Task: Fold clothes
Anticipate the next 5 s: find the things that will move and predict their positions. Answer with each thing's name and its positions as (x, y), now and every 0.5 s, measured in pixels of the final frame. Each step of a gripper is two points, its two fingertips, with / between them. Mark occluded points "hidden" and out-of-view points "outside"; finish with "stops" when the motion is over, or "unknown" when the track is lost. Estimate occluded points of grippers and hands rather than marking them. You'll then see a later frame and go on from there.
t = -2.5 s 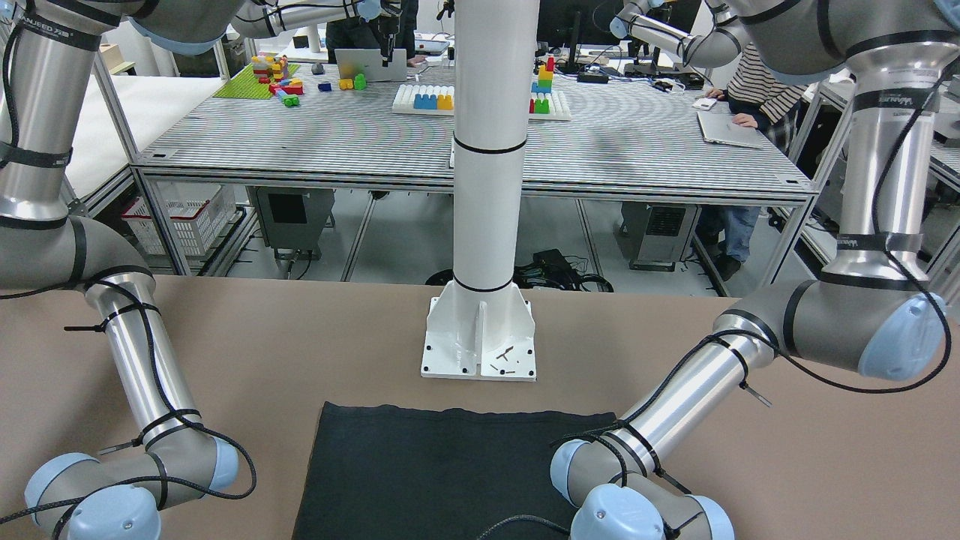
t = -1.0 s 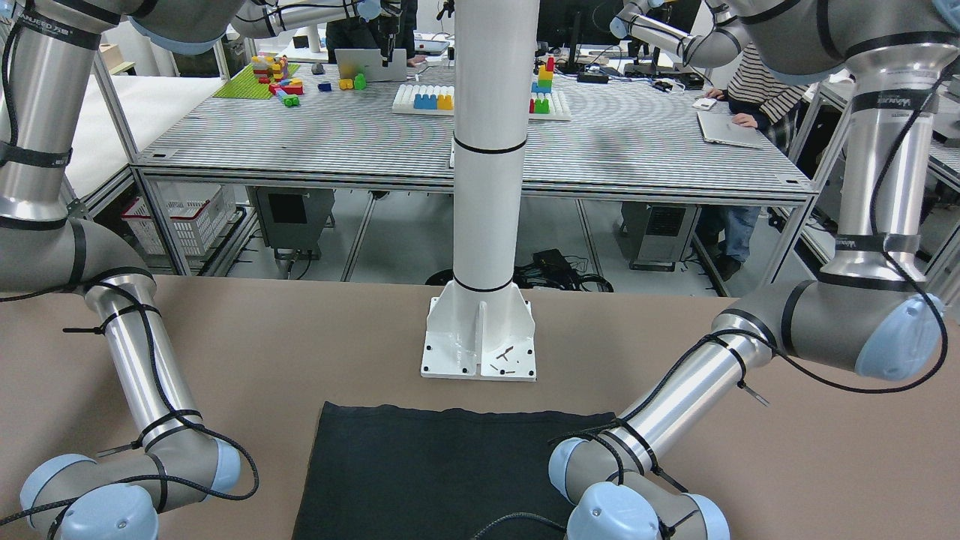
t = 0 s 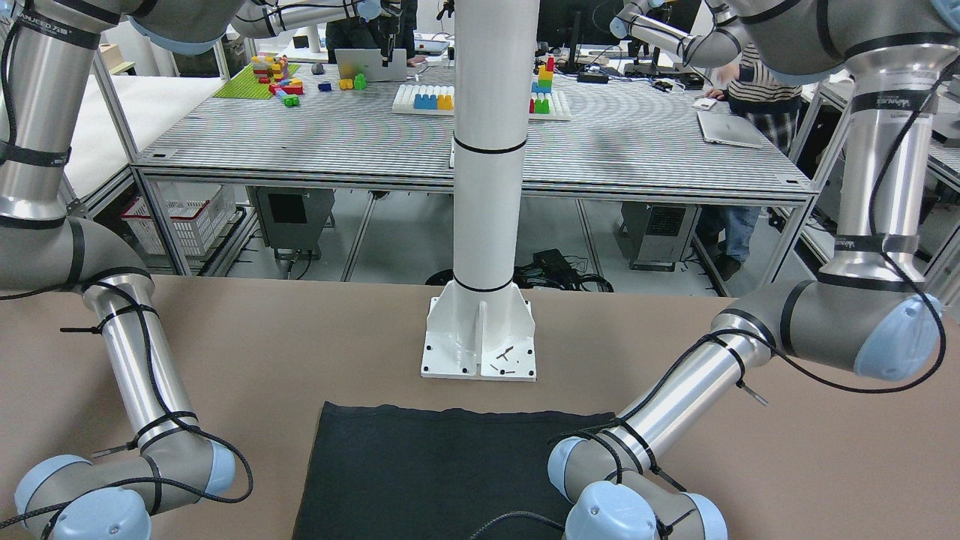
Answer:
left gripper: outside outside outside outside outside outside outside (322, 530)/(379, 537) (329, 457)/(376, 463) (335, 388)/(373, 392) (331, 386)/(367, 390)
right gripper: outside outside outside outside outside outside outside (603, 538)/(662, 538) (588, 469)/(636, 472) (575, 402)/(613, 408) (580, 404)/(617, 409)

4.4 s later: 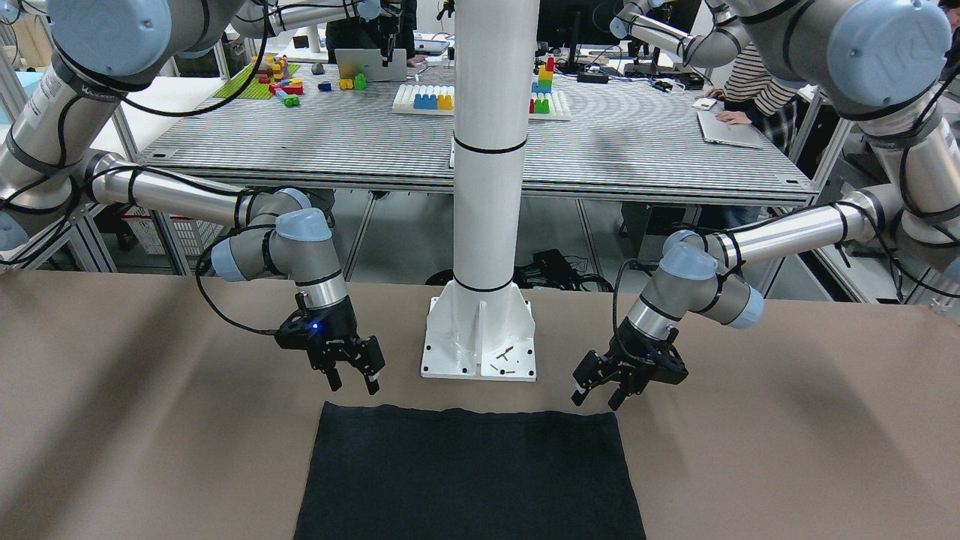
left gripper: (336, 388)/(374, 393) (332, 386)/(368, 390) (328, 384)/(363, 387) (324, 381)/(358, 384) (324, 381)/(357, 384) (325, 381)/(358, 384) (325, 381)/(358, 384) (319, 386)/(352, 389) (313, 393)/(344, 396) (318, 403)/(337, 405) (324, 409)/(333, 409)
right gripper: (574, 402)/(612, 408) (579, 404)/(616, 408) (584, 406)/(620, 409) (589, 408)/(624, 409) (594, 411)/(622, 413) (600, 414)/(619, 417) (605, 416)/(617, 421) stops

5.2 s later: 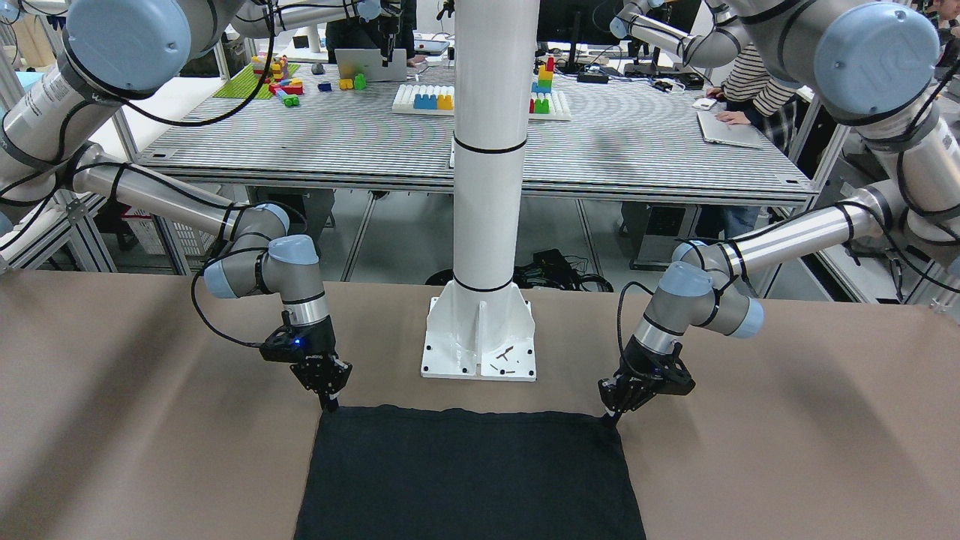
black T-shirt: (470, 484) (472, 475) (474, 465) (477, 455) (477, 456) (477, 457) (477, 463) (478, 481) (478, 492) stops
left gripper: (327, 409)/(333, 409) (326, 389)/(332, 389) (325, 368)/(331, 368) (324, 347)/(330, 347) (315, 354)/(321, 353) (304, 364)/(310, 362) (293, 392)/(299, 390) (279, 467)/(285, 465) (270, 516)/(279, 515) (270, 525)/(285, 524) (270, 534)/(292, 533)
right gripper: (610, 420)/(615, 422) (610, 390)/(615, 392) (610, 361)/(615, 363) (610, 331)/(615, 334) (619, 344)/(624, 347) (628, 361)/(634, 364) (639, 396)/(645, 399) (653, 473)/(660, 476) (662, 518)/(675, 522) (663, 512)/(692, 517) (664, 506)/(708, 512)

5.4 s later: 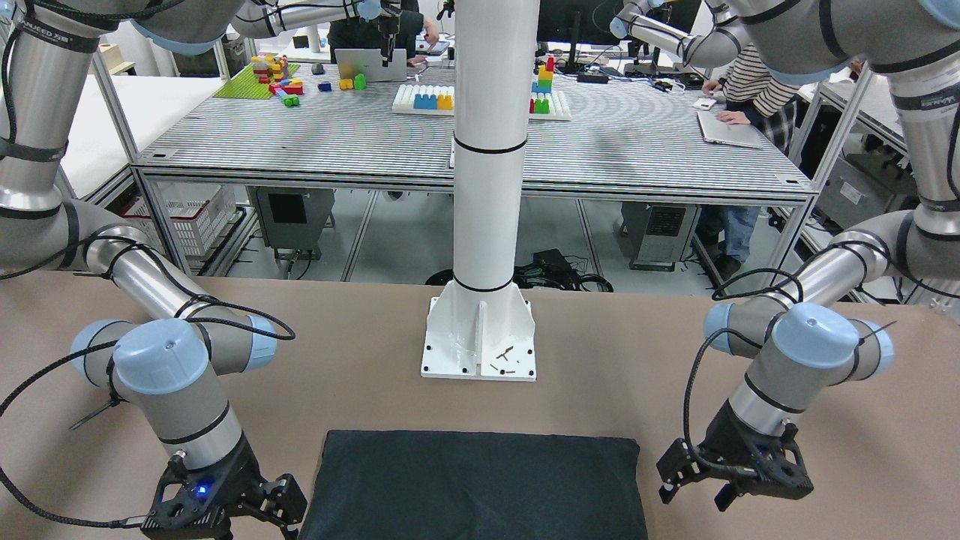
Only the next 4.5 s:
right gripper: (665, 501)/(720, 509) (644, 482)/(693, 492) (625, 464)/(668, 477) (620, 459)/(662, 472) (614, 453)/(656, 468) (609, 447)/(650, 463) (608, 446)/(634, 457) (608, 444)/(619, 450) (648, 486)/(654, 487) (701, 538)/(706, 538)

